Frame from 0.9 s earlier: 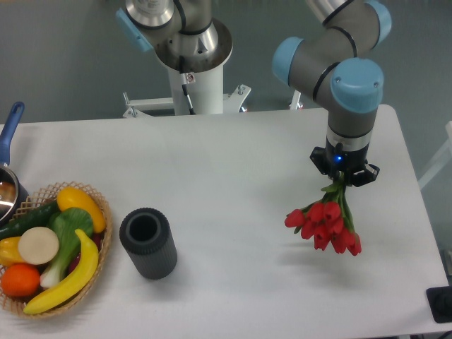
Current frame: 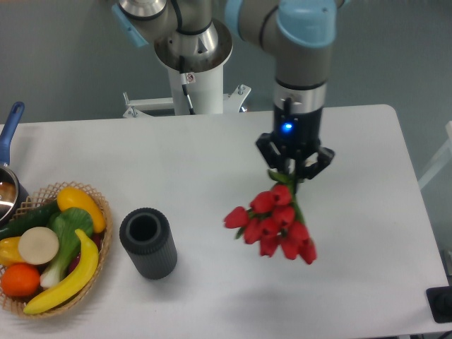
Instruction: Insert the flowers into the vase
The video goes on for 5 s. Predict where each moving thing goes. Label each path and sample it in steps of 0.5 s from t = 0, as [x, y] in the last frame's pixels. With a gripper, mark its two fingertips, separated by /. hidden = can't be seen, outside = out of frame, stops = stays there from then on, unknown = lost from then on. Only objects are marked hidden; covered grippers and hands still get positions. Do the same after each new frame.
red tulip bouquet: [273, 220] [197, 244] [122, 261] [113, 243] [106, 232] [107, 241] [111, 244] [122, 240] [132, 232] [143, 225] [148, 220]
gripper: [289, 188]/[289, 188] [218, 222]/[218, 222] [147, 251]/[147, 251] [124, 232]/[124, 232] [126, 227]/[125, 225] [124, 236]/[122, 234] [127, 241]/[125, 238] [142, 240]/[139, 235] [162, 243]/[145, 222] [186, 231]/[155, 197] [229, 221]/[193, 191]

